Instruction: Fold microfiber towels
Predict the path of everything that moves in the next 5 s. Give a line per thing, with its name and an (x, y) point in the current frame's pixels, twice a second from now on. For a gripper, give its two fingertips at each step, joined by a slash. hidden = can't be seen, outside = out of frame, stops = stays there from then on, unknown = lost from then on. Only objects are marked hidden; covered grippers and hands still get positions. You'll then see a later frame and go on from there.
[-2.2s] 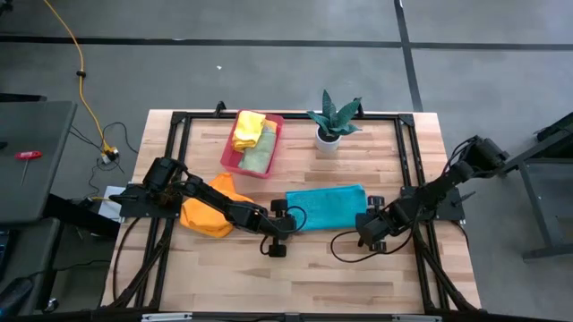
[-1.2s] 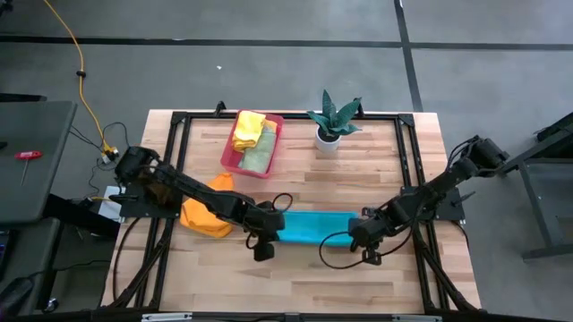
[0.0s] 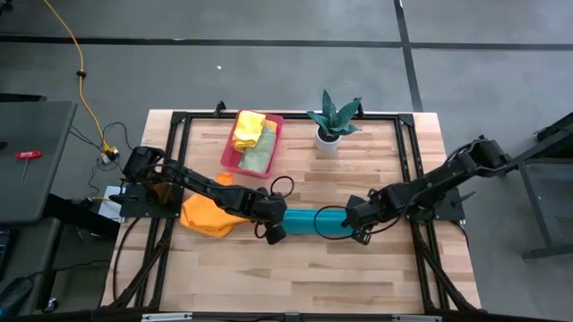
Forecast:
teal microfiber towel: (318, 222) (318, 221) (318, 220) (318, 220) (318, 220) (318, 220) (318, 220) (317, 220) (326, 219) (341, 216) (353, 215)
robot's left gripper: (280, 219)/(280, 219) (279, 219)/(279, 219) (278, 214)/(279, 216) (274, 200)/(277, 207) (284, 206)/(286, 213) (277, 207)/(278, 212) (276, 208)/(277, 213) (275, 208)/(276, 213) (275, 208)/(276, 214) (274, 208)/(275, 214) (289, 205)/(290, 212)
robot's right gripper: (359, 222)/(359, 222) (358, 220)/(358, 220) (356, 218)/(357, 218) (360, 210)/(365, 201) (367, 220)/(373, 212) (360, 221)/(366, 220) (358, 222)/(364, 221) (349, 223)/(356, 222) (351, 221)/(352, 220) (364, 219)/(364, 219) (387, 210)/(387, 210)

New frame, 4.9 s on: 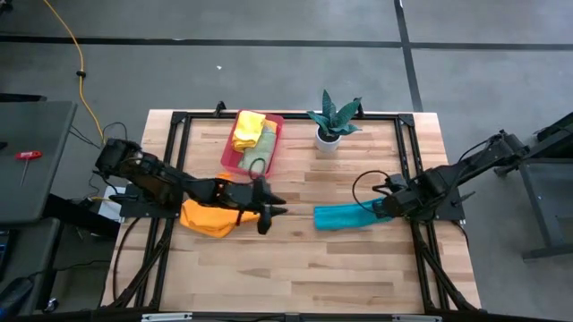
teal microfiber towel: (353, 215) (352, 215) (351, 215) (346, 216) (340, 216) (337, 216) stops
robot's left gripper: (285, 204)/(287, 211) (312, 224)/(312, 226) (314, 229)/(314, 229) (315, 224)/(315, 224) stops
robot's right gripper: (386, 210)/(386, 210) (379, 211)/(379, 211) (374, 213)/(374, 213) (360, 212)/(360, 212) (351, 217)/(351, 217) (337, 215)/(337, 215) (329, 220)/(329, 220) (325, 215)/(330, 216) (335, 210)/(342, 208) (326, 214)/(326, 214) (318, 220)/(318, 220)

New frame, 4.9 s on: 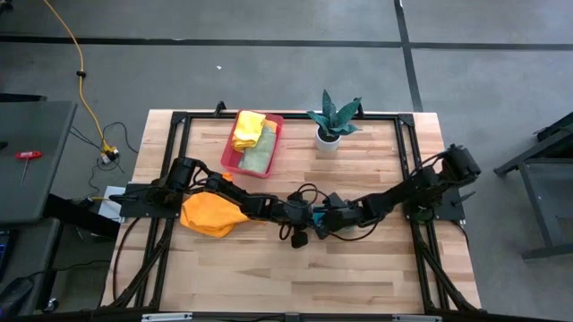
teal microfiber towel: (335, 217) (335, 217) (335, 217) (335, 217) (335, 217) (335, 217) (333, 215) (329, 210) (321, 159) (285, 150) (258, 141)
robot's left gripper: (315, 224)/(315, 224) (313, 226)/(313, 226) (309, 220)/(309, 220) (316, 205)/(316, 207) (330, 197)/(333, 208) (330, 208)/(333, 221) (325, 218)/(325, 223) (324, 209)/(324, 209) (313, 162)/(313, 162) (256, 149)/(256, 149) (256, 144)/(256, 144)
robot's right gripper: (319, 220)/(319, 220) (331, 206)/(331, 206) (356, 212)/(356, 212) (374, 216)/(374, 216) stops

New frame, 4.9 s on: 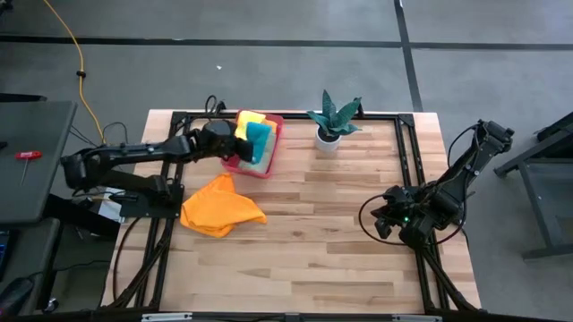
teal microfiber towel: (257, 142) (262, 139) (267, 135) stops
robot's left gripper: (252, 144)/(252, 144) (268, 134)/(268, 134) (268, 135)/(268, 135) (265, 133)/(265, 133) (263, 133)/(269, 135) (255, 113)/(264, 116) (271, 128)/(271, 129) (268, 138)/(268, 138) (257, 119)/(257, 119) (231, 174)/(231, 175) (215, 176)/(223, 182)
robot's right gripper: (371, 213)/(371, 213) (370, 215)/(370, 215) (370, 215)/(370, 215) (369, 215)/(369, 215) (369, 214)/(369, 214) (369, 214)/(369, 214) (368, 213)/(368, 213) (368, 213)/(368, 213) (363, 200)/(363, 200) (361, 191)/(361, 191) (361, 191)/(361, 191)

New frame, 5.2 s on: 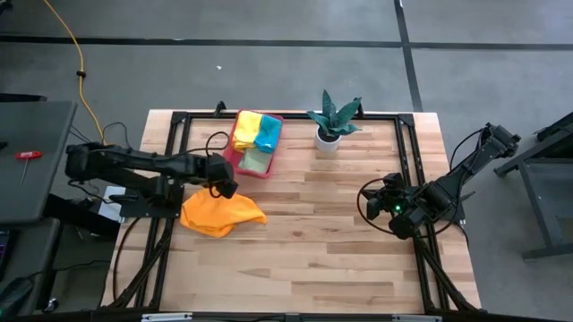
orange microfiber towel: (220, 207) (220, 207) (220, 207) (226, 207) (268, 209) (318, 216) (315, 226) stops
robot's left gripper: (216, 178)/(224, 183) (222, 174)/(231, 179) (227, 176)/(228, 177) (234, 190)/(234, 190) (287, 190)/(287, 190) (317, 193)/(317, 193) (298, 207)/(298, 207) stops
robot's right gripper: (361, 191)/(361, 191) (361, 193)/(361, 193) (361, 193)/(361, 193) (361, 194)/(361, 194) (361, 194)/(361, 194) (360, 203)/(360, 203) (344, 233)/(345, 226) (331, 277)/(328, 264) (317, 280)/(317, 267) (319, 275)/(320, 262) (319, 268)/(319, 264)

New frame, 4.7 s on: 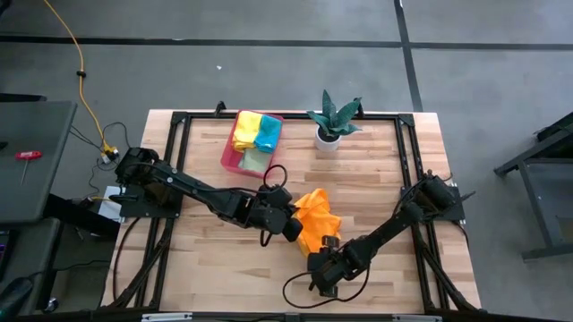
orange microfiber towel: (316, 225) (316, 224) (312, 201) (307, 177) (316, 159) (335, 155) (327, 172) (313, 200) (308, 221) (308, 229) (309, 233)
robot's left gripper: (298, 208)/(298, 208) (298, 208)/(298, 208) (279, 184)/(279, 184) (262, 156)/(262, 156) (275, 120)/(275, 120) (297, 113)/(297, 113) (295, 159)/(295, 159) (279, 220)/(279, 220) (268, 255)/(268, 255) (267, 266)/(267, 266) (267, 265)/(267, 266)
robot's right gripper: (318, 274)/(319, 262) (319, 266)/(319, 266) (329, 237)/(329, 237) (341, 170)/(341, 170) (366, 140)/(366, 140) (381, 136)/(381, 136) (372, 164)/(372, 164) (353, 225)/(353, 225) (345, 261)/(346, 261) (350, 286)/(350, 286) (354, 282)/(354, 282)

